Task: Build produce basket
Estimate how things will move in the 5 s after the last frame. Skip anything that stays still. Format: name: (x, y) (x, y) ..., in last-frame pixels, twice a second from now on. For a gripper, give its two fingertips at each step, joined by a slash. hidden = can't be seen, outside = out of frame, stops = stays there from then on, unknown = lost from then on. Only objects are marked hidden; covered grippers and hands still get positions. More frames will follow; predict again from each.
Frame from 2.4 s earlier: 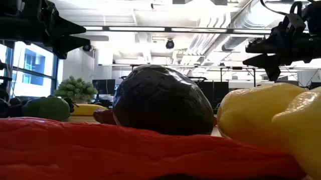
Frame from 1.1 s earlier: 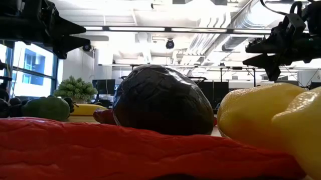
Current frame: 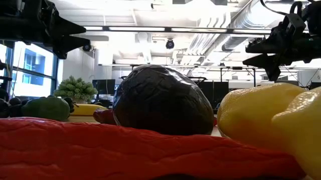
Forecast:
orange mango-like fruit: hidden hidden hidden hidden hidden hidden hidden hidden hidden (0, 113) (25, 78)
robot's left gripper: (92, 43)/(89, 33) (90, 49)/(89, 35) (70, 55)/(75, 42) (35, 59)/(46, 44) (16, 58)/(33, 42) (5, 59)/(32, 40) outside outside outside outside (27, 102)/(48, 89)

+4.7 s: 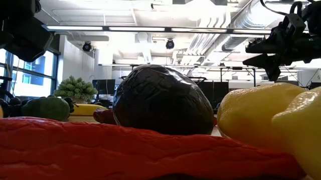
orange mango-like fruit: (0, 113) (41, 54) (117, 48) (136, 51) (140, 57) (141, 71) hidden hidden hidden hidden hidden
robot's left gripper: outside (77, 78)/(93, 64) (128, 55)/(138, 46) (138, 49)/(146, 45) (140, 54)/(147, 52) (141, 74)/(148, 73) (139, 80)/(148, 79) (136, 82)/(147, 81) (143, 67)/(153, 62) (151, 42)/(158, 32) (156, 27)/(164, 14)

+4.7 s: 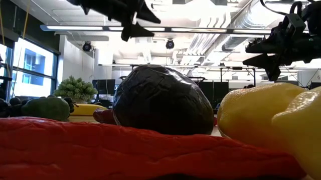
robot's left gripper: (155, 34)/(161, 23) (156, 26)/(164, 11) (149, 28)/(158, 7) (138, 28)/(148, 2) (124, 27)/outside (121, 24)/outside (119, 23)/outside (116, 21)/outside (114, 20)/outside (113, 20)/outside (114, 20)/outside
robot's right gripper: (245, 53)/(243, 63) (245, 53)/(243, 63) (245, 53)/(243, 63) (247, 49)/(243, 64) (248, 47)/(242, 65) (246, 45)/(243, 67) (252, 21)/(245, 47) outside/(257, 25) outside/(266, 10) outside/(308, 9) outside

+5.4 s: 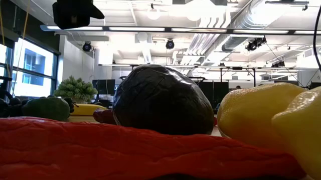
orange mango-like fruit: hidden hidden hidden hidden hidden hidden (256, 11) (177, 30) (160, 41) (163, 55) (167, 67)
robot's left gripper: (111, 24)/outside (110, 24)/outside (110, 24)/outside (109, 26)/outside (115, 31)/(122, 1) (121, 44)/(130, 24) (119, 56)/(130, 45) (121, 58)/(132, 53) (119, 62)/(129, 60) (116, 64)/(127, 63) (116, 64)/(126, 63)
robot's right gripper: outside outside outside outside outside outside (241, 5)/(246, 32) (163, 30)/(172, 44) (153, 39)/(160, 48) (162, 50)/(168, 56) (160, 69)/(168, 76)

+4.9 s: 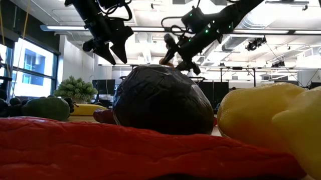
robot's left gripper: (116, 64)/(126, 63) (116, 64)/(126, 63) (116, 65)/(127, 63) (117, 65)/(127, 64) (118, 64)/(126, 64) (118, 65)/(127, 64) (118, 65)/(126, 64) (119, 65)/(127, 64) (119, 67)/(124, 64) (94, 75)/(97, 73) (77, 74)/(83, 68)
robot's right gripper: (161, 66)/(168, 73) (160, 76)/(168, 82) (160, 76)/(168, 83) (159, 75)/(168, 84) (159, 73)/(167, 81) (159, 74)/(168, 82) (158, 71)/(167, 82) (163, 55)/(172, 67) (164, 42)/(175, 57) (168, 43)/(182, 58) (168, 41)/(182, 57)

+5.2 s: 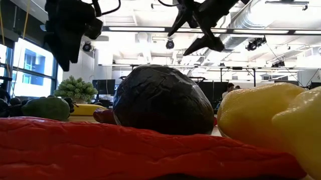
green avocado: (46, 109) (46, 109) (46, 109) (54, 102) (74, 85) (93, 68) (116, 55) (140, 42) (143, 60) hidden hidden
robot's left gripper: (71, 73)/(80, 66) (60, 77)/(74, 72) (53, 96)/(70, 96) (46, 114)/(62, 120) (51, 112)/(60, 115) (87, 79)/(95, 76) (124, 58)/(130, 53) (138, 47)/(142, 45) (139, 61)/(143, 62) (138, 76)/(143, 77) (137, 79)/(143, 81)
robot's right gripper: (171, 37)/(184, 54) (183, 20)/(192, 38) (188, 23)/(196, 40) (192, 26)/(200, 43) (193, 26)/(201, 43) (193, 27)/(202, 44) (194, 35)/(206, 49) (205, 48)/(220, 57) (206, 49)/(221, 57) (206, 51)/(221, 58) (209, 53)/(225, 59)

